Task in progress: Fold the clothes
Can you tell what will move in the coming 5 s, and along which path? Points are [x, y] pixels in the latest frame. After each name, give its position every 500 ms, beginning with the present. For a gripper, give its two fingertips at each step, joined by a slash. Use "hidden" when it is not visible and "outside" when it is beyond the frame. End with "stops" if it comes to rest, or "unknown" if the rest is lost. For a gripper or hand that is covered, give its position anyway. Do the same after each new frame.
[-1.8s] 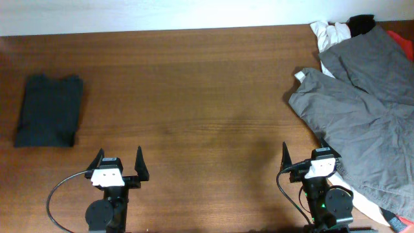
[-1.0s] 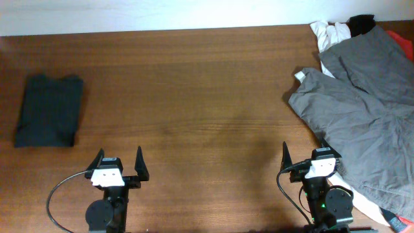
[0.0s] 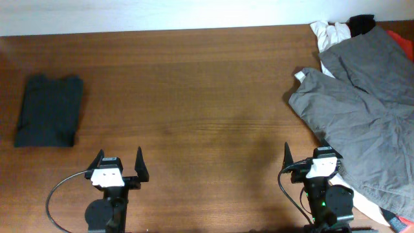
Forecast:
grey shorts: [365, 116] [365, 116] [365, 116] [366, 116] [368, 115] [336, 108] [305, 108] [299, 110] [299, 110] [286, 108] [236, 98]
robot's left gripper: [104, 150]/[139, 149] [100, 138]/[137, 136] [121, 133]/[153, 133] [123, 132]/[153, 131] [122, 130]/[153, 129] [122, 130]/[153, 129] [124, 130]/[155, 129] [153, 126]/[180, 129] [209, 136]/[231, 134] [228, 133]/[228, 133] [135, 98]/[156, 86]
robot's right gripper: [287, 144]/[321, 140] [290, 128]/[325, 125] [281, 97]/[310, 91] [294, 105]/[310, 103] [306, 99]/[306, 99] [260, 80]/[260, 80] [223, 78]/[249, 68] [287, 109]/[324, 112] [313, 110]/[349, 120] stops

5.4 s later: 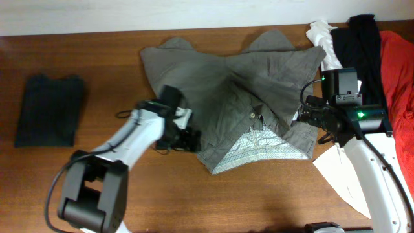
grey shorts: [234, 98] [234, 98] [234, 98] [226, 101] [218, 105] [213, 107] [213, 107] [213, 107] [208, 110] [188, 119] [178, 123]
robot's left gripper: [174, 147]/[199, 148] [198, 153]/[219, 167] [203, 155]/[213, 163] [205, 165]/[205, 165] [159, 135]/[159, 135] [132, 135]/[160, 128] [185, 131]/[204, 126] [197, 133]/[209, 128] [174, 134]/[174, 134] [134, 138]/[134, 138] [119, 155]/[140, 144]

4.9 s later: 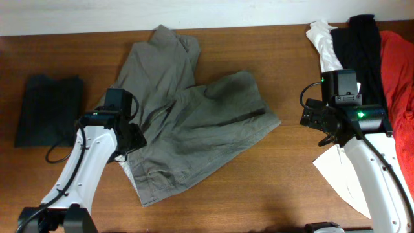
grey shorts: [178, 123] [178, 123] [178, 123] [210, 133] [210, 133] [210, 133] [211, 134] [210, 137] [207, 139] stops
robot's left gripper: [115, 154]/[137, 143] [144, 164]/[156, 159] [153, 163]/[162, 161] [152, 175]/[161, 173] [155, 154]/[172, 150] [171, 151]/[176, 150] [172, 153]/[172, 153] [143, 144]/[143, 144] [116, 148]/[126, 140] [128, 137]/[138, 130] [122, 119]/[132, 113]
robot's right gripper: [312, 114]/[349, 123] [274, 111]/[303, 114] [270, 126]/[270, 126] [312, 148]/[317, 151] [303, 112]/[320, 117] [292, 111]/[307, 114] [293, 111]/[293, 111] [297, 141]/[297, 141] [301, 138]/[303, 140] [306, 126]/[313, 130] [306, 127]/[314, 131]

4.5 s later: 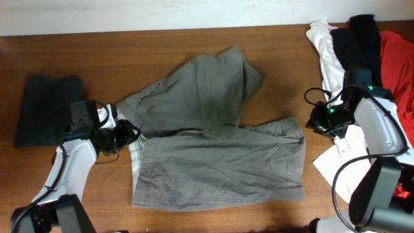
grey shorts: [208, 139] [206, 136] [205, 134] [194, 125] [178, 112] [178, 116] [181, 120] [184, 124] [188, 128] stops
robot's left gripper: [128, 137]/[138, 130] [122, 119]/[132, 113] [129, 102]/[129, 102] [105, 62]/[114, 54] [116, 112]/[124, 106] [138, 138]/[150, 134] [140, 148]/[150, 143] [140, 148]/[150, 143] [141, 148]/[150, 143] [140, 145]/[154, 137] [133, 140]/[153, 131]
robot's right gripper: [306, 126]/[313, 130] [306, 127]/[314, 131] [306, 128]/[313, 132] [307, 128]/[314, 132] [300, 121]/[308, 124] [255, 82]/[272, 81] [223, 78]/[241, 77] [233, 78]/[234, 78] [279, 92]/[281, 92] [288, 99]/[294, 101] [256, 143]/[266, 144]

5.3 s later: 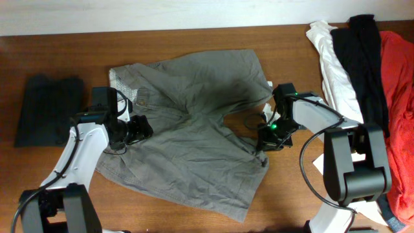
grey shorts: [189, 130] [217, 118] [217, 118] [217, 118] [217, 118] [215, 119] [212, 120] [209, 121] [207, 121] stops
robot's left gripper: [131, 139]/[151, 131] [131, 142]/[151, 133] [131, 163]/[152, 153] [148, 180]/[152, 178] [136, 187]/[153, 180] [146, 186]/[161, 176] [149, 179]/[154, 175] [141, 179]/[141, 179] [130, 174]/[130, 174] [130, 175]/[130, 174] [130, 178]/[130, 178]
robot's right gripper: [258, 150]/[260, 150] [289, 107]/[298, 109] [293, 121]/[304, 123] [294, 149]/[304, 152] [297, 156]/[308, 159] [298, 156]/[309, 159] [298, 156]/[309, 159] [299, 156]/[311, 159] [282, 179]/[292, 184] [275, 188]/[284, 193] [277, 184]/[277, 184]

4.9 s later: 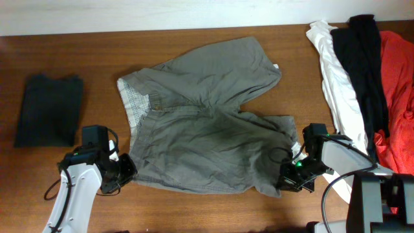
grey shorts: [206, 121] [204, 115] [210, 116] [217, 118] [210, 116] [203, 116] [200, 116] [200, 116] [201, 111] [202, 108] [202, 121]
robot's left gripper: [129, 176]/[130, 176] [123, 168]/[123, 168] [125, 176]/[125, 176] [119, 134]/[119, 134] [115, 123]/[115, 123] [110, 118]/[111, 117] [96, 104]/[112, 95] [129, 114]/[145, 108] [140, 118]/[155, 113] [142, 115]/[156, 110] [139, 130]/[157, 127]
robot's right gripper: [278, 188]/[278, 188] [298, 159]/[298, 159] [334, 147]/[334, 147] [312, 91]/[313, 91] [273, 73]/[273, 73] [268, 64]/[270, 64] [261, 87]/[266, 86] [229, 105]/[233, 103] [227, 111]/[233, 109] [255, 98]/[262, 97] [265, 133]/[270, 133]

